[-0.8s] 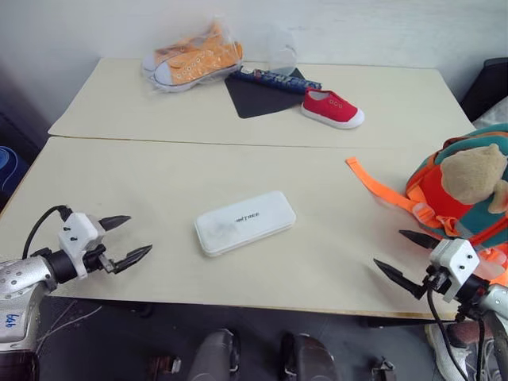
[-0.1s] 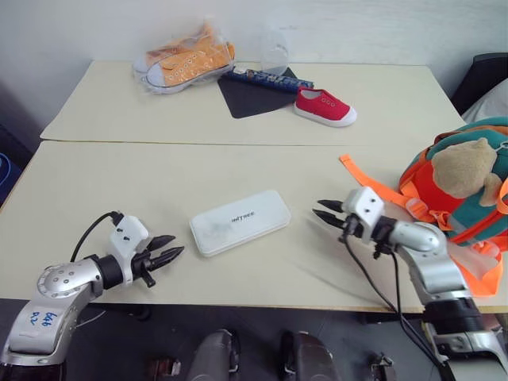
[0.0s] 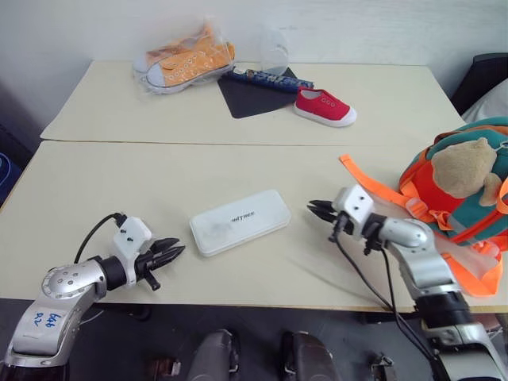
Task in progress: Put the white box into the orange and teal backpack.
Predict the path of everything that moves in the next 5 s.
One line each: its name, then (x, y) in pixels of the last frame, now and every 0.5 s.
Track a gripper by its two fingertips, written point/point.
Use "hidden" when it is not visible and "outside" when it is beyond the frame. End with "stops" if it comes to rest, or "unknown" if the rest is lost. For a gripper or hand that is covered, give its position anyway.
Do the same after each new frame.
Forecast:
white plastic box: (240, 222) (241, 223) (252, 230) (263, 236) (265, 240) (261, 242) (279, 213) (292, 219) (248, 200) (205, 180) (206, 163)
orange and teal backpack: (466, 185) (466, 185) (467, 186) (469, 187) (470, 188) (468, 187) (470, 188) (464, 182) (418, 181) (373, 180) (357, 188)
tan plush zipper charm: (466, 170) (466, 170) (468, 171) (471, 172) (472, 173) (470, 172) (471, 173) (460, 167) (379, 164) (299, 162) (307, 195)
left gripper: (179, 240)/(186, 247) (192, 232)/(193, 235) (202, 230)/(204, 232) (212, 228)/(214, 228) (229, 231)/(233, 230) (245, 244)/(250, 242) (255, 225)/(259, 223) (268, 227)/(271, 233) (230, 209)/(234, 214) (193, 192)/(198, 196) (190, 180)/(195, 185)
right gripper: (309, 202)/(306, 206) (288, 207)/(288, 210) (301, 220)/(301, 222) (314, 232)/(313, 234) (316, 238)/(316, 240) (313, 242)/(313, 245) (380, 252)/(364, 269) (471, 265)/(478, 289) (387, 247)/(389, 263) (303, 229)/(300, 236) (319, 236)/(315, 243)

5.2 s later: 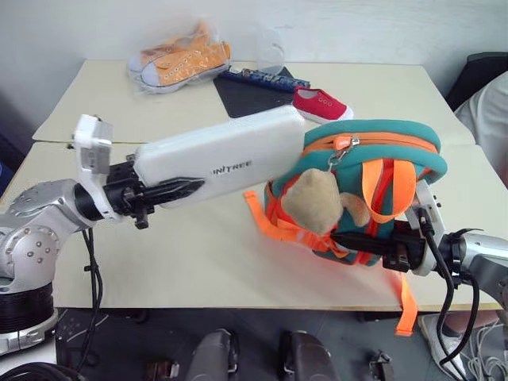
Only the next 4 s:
white plastic box: (221, 156) (270, 182) hidden hidden hidden hidden hidden hidden hidden
orange and teal backpack: (356, 188) (364, 189) (368, 189) (360, 187) (360, 183) (360, 185) (350, 171) (351, 174) (355, 181)
tan plush zipper charm: (318, 202) (331, 206) (325, 202) (317, 205) (302, 191) (302, 190) (245, 125) hidden (250, 198)
left gripper: (200, 176)/(205, 181) (253, 187)/(255, 195) (334, 190)/(333, 200) (271, 153)/(268, 202) (306, 160)/(305, 225) (292, 175)/(297, 198) (234, 110)/(240, 122) (241, 181)/(252, 196) (187, 227)/(196, 258)
right gripper: (333, 229)/(329, 237) (333, 231)/(329, 238) (329, 228)/(325, 235) (327, 222)/(323, 229) (316, 217)/(312, 222) (320, 218)/(316, 224) (339, 205)/(334, 210) (340, 203)/(335, 208) (395, 229)/(377, 259)

